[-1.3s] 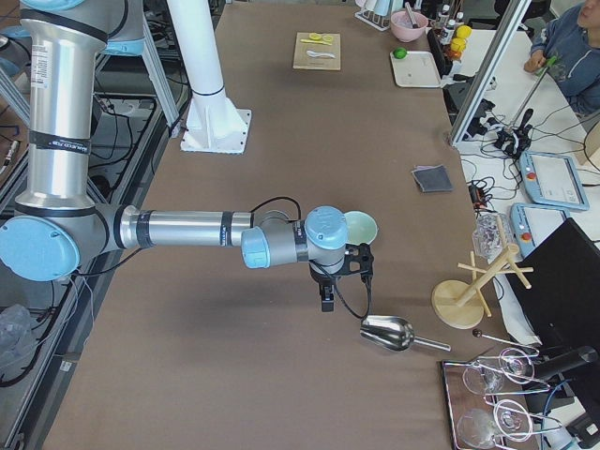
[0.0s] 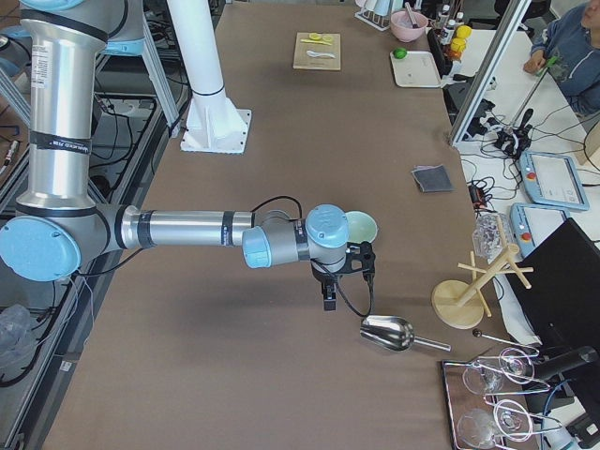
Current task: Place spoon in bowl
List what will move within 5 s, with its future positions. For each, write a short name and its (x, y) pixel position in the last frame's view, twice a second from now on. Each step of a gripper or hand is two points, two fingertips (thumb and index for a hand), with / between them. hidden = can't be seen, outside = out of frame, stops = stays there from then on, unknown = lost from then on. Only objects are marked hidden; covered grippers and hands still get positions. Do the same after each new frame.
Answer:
pale green bowl: (357, 230) (357, 230) (357, 230) (357, 230) (357, 230) (357, 230) (357, 230) (357, 230) (357, 230) (348, 199) (338, 164)
left gripper: (330, 310)/(330, 305) (330, 308)/(330, 302) (329, 305)/(329, 299) (329, 302)/(329, 296) (339, 285)/(339, 278) (350, 266)/(350, 258) (358, 254)/(358, 245) (361, 251)/(361, 244) (364, 249)/(364, 242) (354, 215)/(355, 210) (343, 178)/(344, 173)
right gripper: outside outside outside outside outside outside (338, 20)/(338, 17) (334, 29)/(334, 26) (330, 39)/(330, 35) (328, 47)/(329, 43) (327, 54)/(327, 51)

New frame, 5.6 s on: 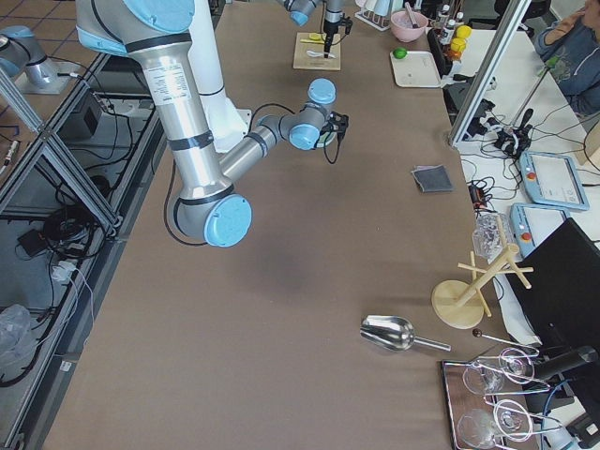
pale green bowl: (320, 136) (308, 125) (301, 121) (296, 123) stops
white spoon: (320, 54) (320, 54) (324, 62) (330, 75) (325, 91) (319, 104) (312, 112) (305, 120) stops
left gripper: (325, 146)/(327, 143) (314, 134)/(316, 130) (306, 130)/(308, 127) (300, 132)/(302, 128) (296, 138)/(299, 133) (299, 153)/(304, 146) (311, 175)/(314, 168) (322, 196)/(324, 189) (331, 227)/(332, 219) (339, 261)/(339, 253) (339, 289)/(339, 281)
right gripper: (326, 58)/(326, 55) (327, 57)/(327, 55) (332, 65)/(332, 62) (339, 77)/(339, 74) (333, 93)/(333, 90) (329, 96)/(329, 93) (330, 87)/(330, 84) (331, 78)/(331, 74) (333, 53)/(333, 49) (337, 22)/(337, 18) (337, 9)/(337, 7)

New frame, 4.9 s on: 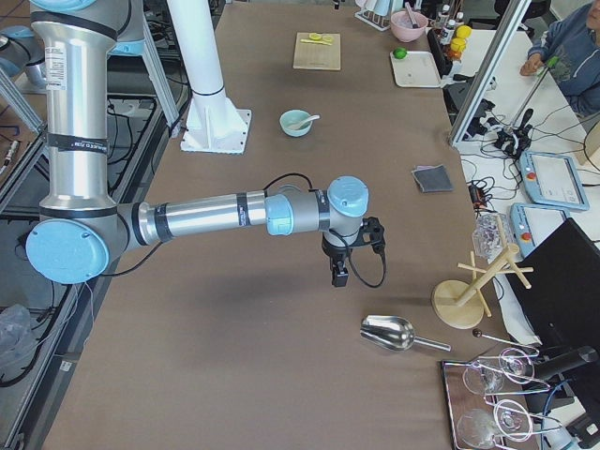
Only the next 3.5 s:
left gripper: (339, 287)/(339, 279) (336, 297)/(336, 290) (334, 305)/(334, 298) stops
hand on the left: (542, 63)/(532, 72) (542, 63)/(532, 72) (547, 58)/(539, 66) (562, 41)/(560, 48) (578, 25)/(581, 30) (585, 18)/(592, 22) stops

